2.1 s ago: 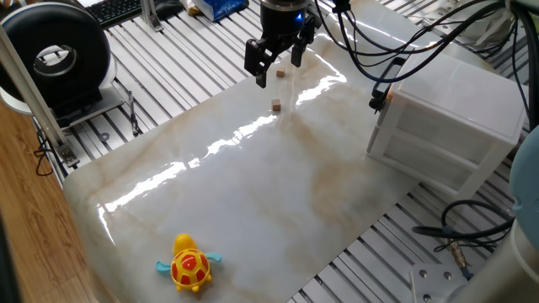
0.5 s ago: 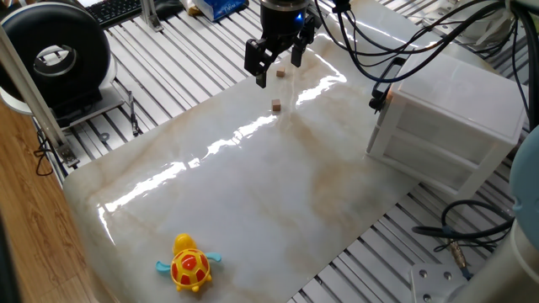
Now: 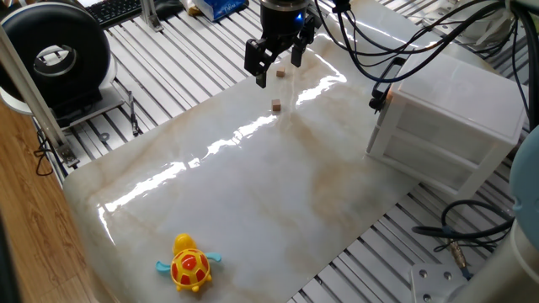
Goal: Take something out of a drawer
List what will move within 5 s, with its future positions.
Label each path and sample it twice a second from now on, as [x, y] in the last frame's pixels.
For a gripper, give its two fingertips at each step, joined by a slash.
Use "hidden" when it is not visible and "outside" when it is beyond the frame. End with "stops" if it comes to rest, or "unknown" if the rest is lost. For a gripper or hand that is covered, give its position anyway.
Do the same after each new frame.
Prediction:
gripper: [261, 83]/[294, 66] [261, 83]/[294, 66] [274, 80]/[275, 80] [281, 81]/[281, 81] [290, 82]/[290, 82] [293, 82]/[293, 81] [283, 79]/[283, 78] [283, 77]/[283, 76] [283, 76]/[285, 75] [252, 78]/[258, 73] [247, 81]/[254, 74]

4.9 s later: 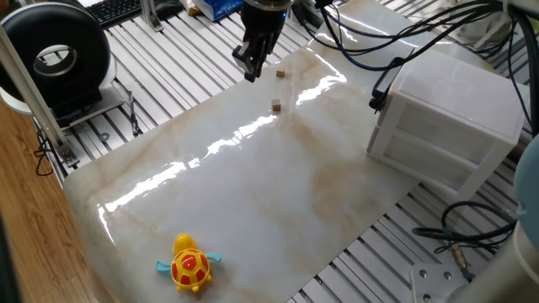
gripper: [247, 79]/[254, 73] [264, 84]/[270, 74] [284, 85]/[288, 72] [304, 74]/[304, 60] [323, 64]/[319, 51] [338, 57]/[332, 43] [329, 58]/[324, 45] [316, 61]/[313, 48] [321, 59]/[315, 44] [353, 60]/[343, 43] [365, 64]/[354, 46]

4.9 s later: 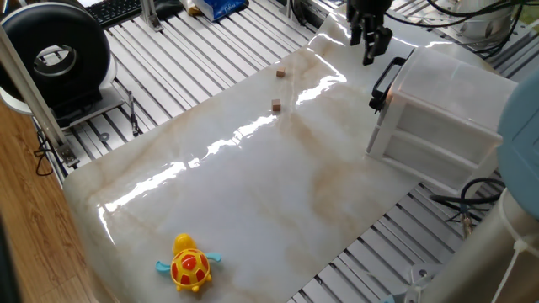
white plastic drawer with black handle: [447, 109] [447, 109] [447, 109] [447, 109] [447, 109] [448, 109] [448, 109] [448, 109] [443, 108] [439, 106] [437, 105]
gripper: [364, 64]/[353, 46] [372, 69]/[358, 50] [375, 73]/[358, 53] [378, 74]/[359, 56] [383, 77]/[364, 59] [385, 78]/[366, 60] [388, 79]/[369, 62] [387, 79]/[367, 64] [380, 80]/[361, 65] [375, 75]/[357, 61] [366, 71]/[348, 56]

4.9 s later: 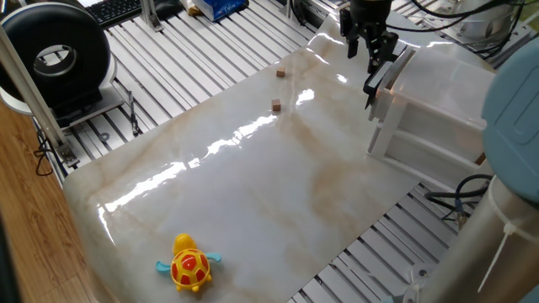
gripper: [369, 72]/[351, 58] [365, 67]/[348, 52] [380, 63]/[358, 46] [387, 66]/[365, 49] [387, 74]/[365, 57] [389, 76]/[367, 60] [393, 75]/[370, 59] [396, 74]/[372, 58] [389, 77]/[368, 63] [387, 75]/[366, 61] [384, 67]/[363, 53]

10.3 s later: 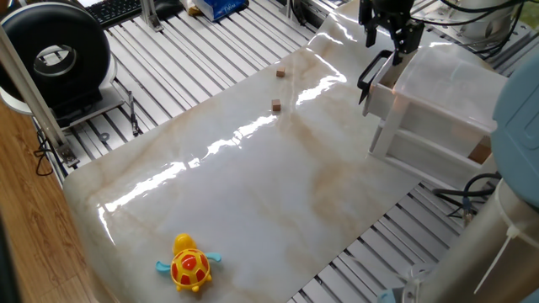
white plastic drawer with black handle: [430, 101] [430, 101] [428, 100] [424, 99] [419, 97] [414, 96] [409, 93] [405, 92] stops
gripper: [393, 65]/[370, 48] [394, 67]/[371, 50] [391, 69]/[369, 53] [383, 68]/[362, 52] [376, 69]/[356, 53] [371, 68]/[352, 52] [365, 67]/[345, 51] [358, 68]/[339, 52] [353, 66]/[335, 51] [362, 60]/[344, 44] [365, 56]/[349, 42]

